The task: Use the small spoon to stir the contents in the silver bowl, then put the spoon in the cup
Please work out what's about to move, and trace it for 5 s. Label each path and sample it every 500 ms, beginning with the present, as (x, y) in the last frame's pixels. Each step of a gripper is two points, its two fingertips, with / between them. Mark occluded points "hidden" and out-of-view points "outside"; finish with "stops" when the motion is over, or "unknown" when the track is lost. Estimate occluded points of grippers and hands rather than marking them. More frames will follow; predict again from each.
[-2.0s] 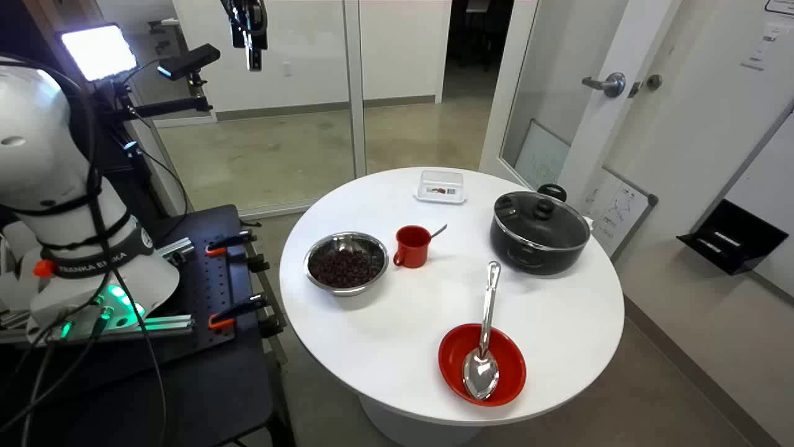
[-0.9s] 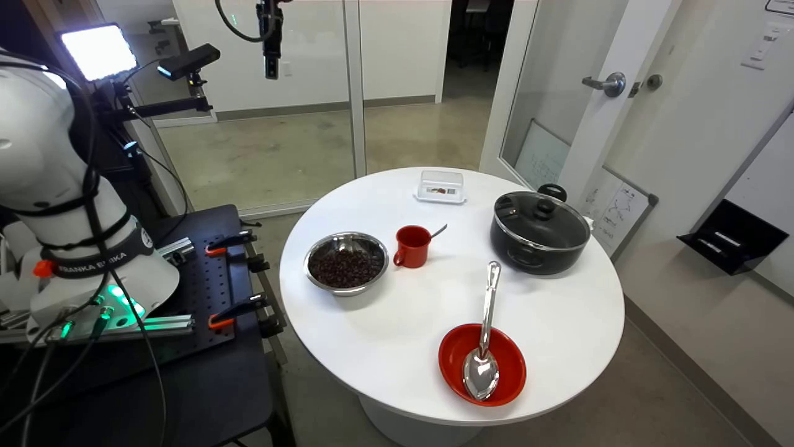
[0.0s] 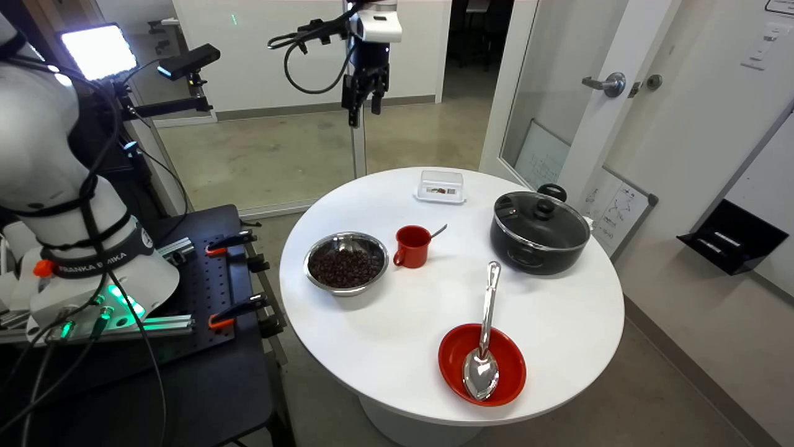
gripper: (357, 128)/(376, 115) (357, 133)/(381, 123) (361, 136)/(390, 128) (383, 158)/(418, 157) (387, 177)/(421, 187) (402, 185)/(433, 201) (427, 178)/(459, 191) (417, 172)/(448, 187) (405, 184)/(437, 201) (401, 198)/(434, 213) (402, 201)/(435, 215)

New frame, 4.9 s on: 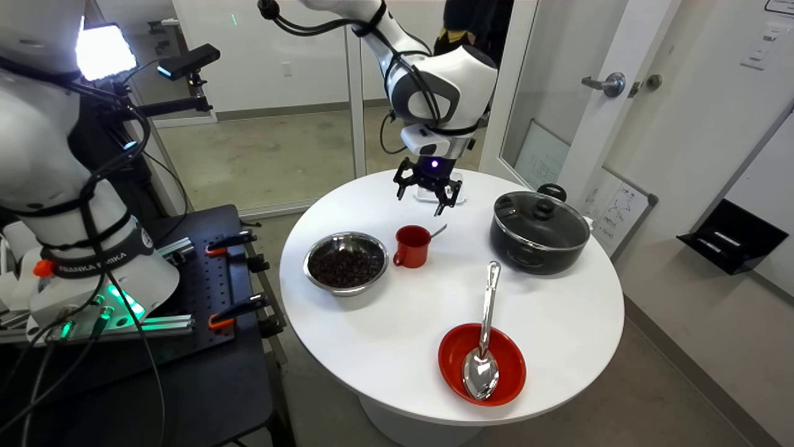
gripper: (402, 201)/(435, 215) (407, 202)/(439, 216) (422, 214)/(454, 231) (427, 216)/(459, 232) (430, 212)/(460, 229) (439, 215)/(469, 230) (437, 217)/(467, 233) (435, 222)/(464, 239) (432, 222)/(460, 240) (429, 224)/(456, 243) (427, 226)/(453, 245)

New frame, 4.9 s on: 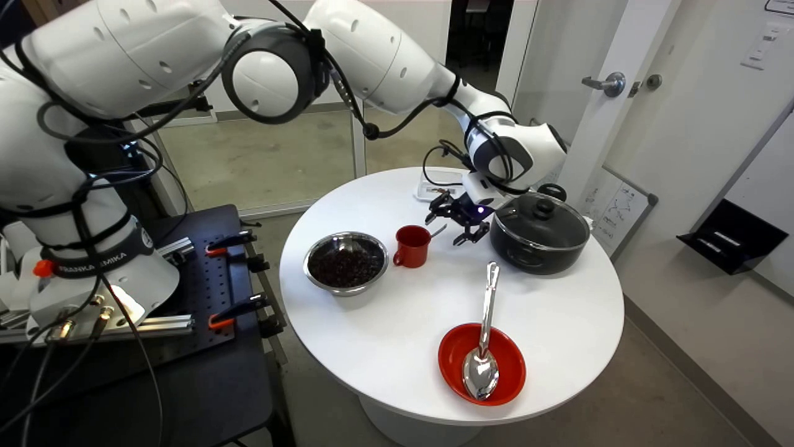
small metal spoon: (428, 238) (428, 239) (428, 240) (429, 238) (434, 226) (453, 217) (483, 217) (491, 216) (476, 214) (451, 212) (444, 211)
gripper: (427, 226)/(453, 245) (429, 231)/(449, 246) (434, 238)/(439, 242) (432, 236)/(433, 237) (435, 219)/(436, 220) (462, 208)/(463, 209) (490, 210)/(491, 210) (501, 203)/(503, 204) (488, 202)/(490, 202) (460, 198)/(461, 199) (455, 196)/(457, 197)

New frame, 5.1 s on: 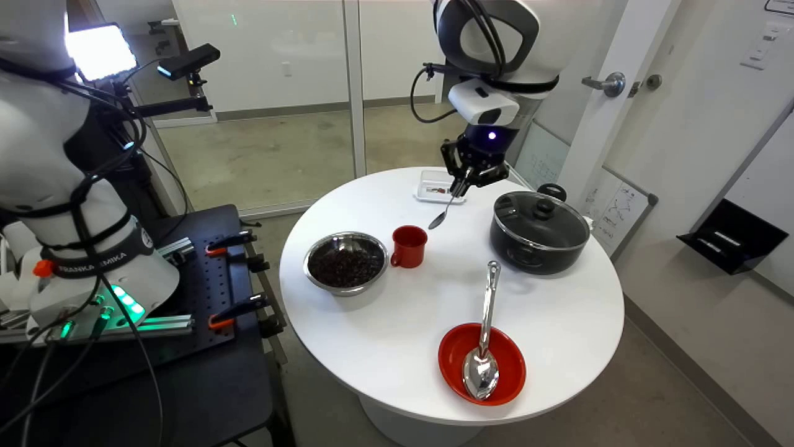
small metal spoon: (443, 211) (423, 222) (403, 232) (379, 240) (368, 253) (359, 266) (368, 269) (371, 265) stops
gripper: (455, 197)/(457, 197) (438, 212)/(440, 213) (415, 220)/(417, 221) (391, 230)/(393, 231) (380, 243)/(382, 244) (370, 258)/(372, 260) (381, 266)/(382, 267) (380, 259)/(381, 260) (376, 258)/(377, 259) (375, 253)/(377, 253) (373, 252)/(375, 252)

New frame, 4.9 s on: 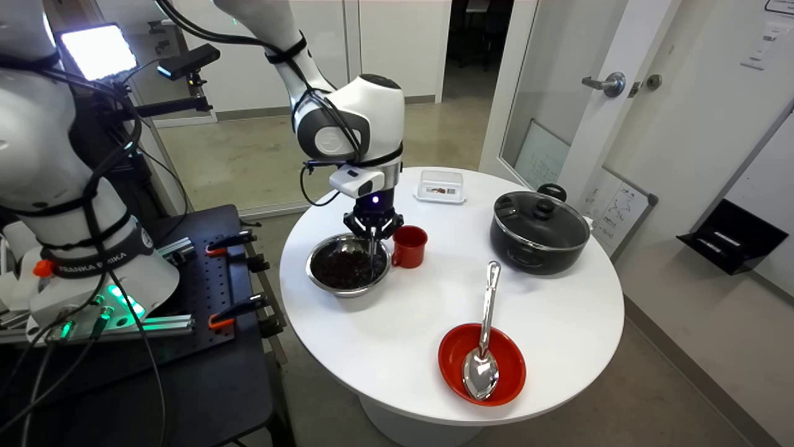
small metal spoon: (371, 261) (375, 263) (378, 264) (376, 260) (352, 257) (345, 262) (365, 263) (361, 259) (361, 261) (364, 262) (372, 256)
gripper: (373, 252)/(374, 252) (377, 250)/(379, 250) (379, 252)/(381, 252) (376, 250)/(378, 250) (359, 242)/(360, 242) (345, 252)/(347, 252) (367, 252)/(369, 252) (360, 245)/(362, 245) (339, 253)/(341, 253) (365, 252)/(367, 251) (372, 244)/(374, 244)

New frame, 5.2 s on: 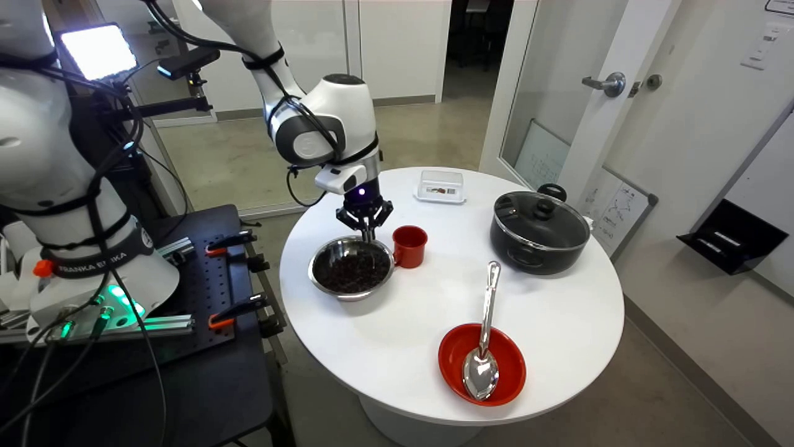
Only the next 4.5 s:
small metal spoon: (371, 253) (350, 256) (356, 260) (364, 261) (361, 258) (352, 264) (361, 269) (370, 265) (375, 258) (374, 271)
silver bowl of dark beans: (351, 268) (348, 268) (349, 269) (353, 270) (354, 271) (352, 272) (349, 273) (350, 273) (353, 273) (365, 277)
gripper: (370, 240)/(372, 240) (350, 243)/(352, 243) (370, 254)/(371, 254) (369, 253)/(371, 252) (362, 245)/(364, 245) (345, 253)/(346, 253) (363, 260)/(364, 259) (368, 255)/(370, 254) (374, 246)/(376, 245) (384, 258)/(386, 258)

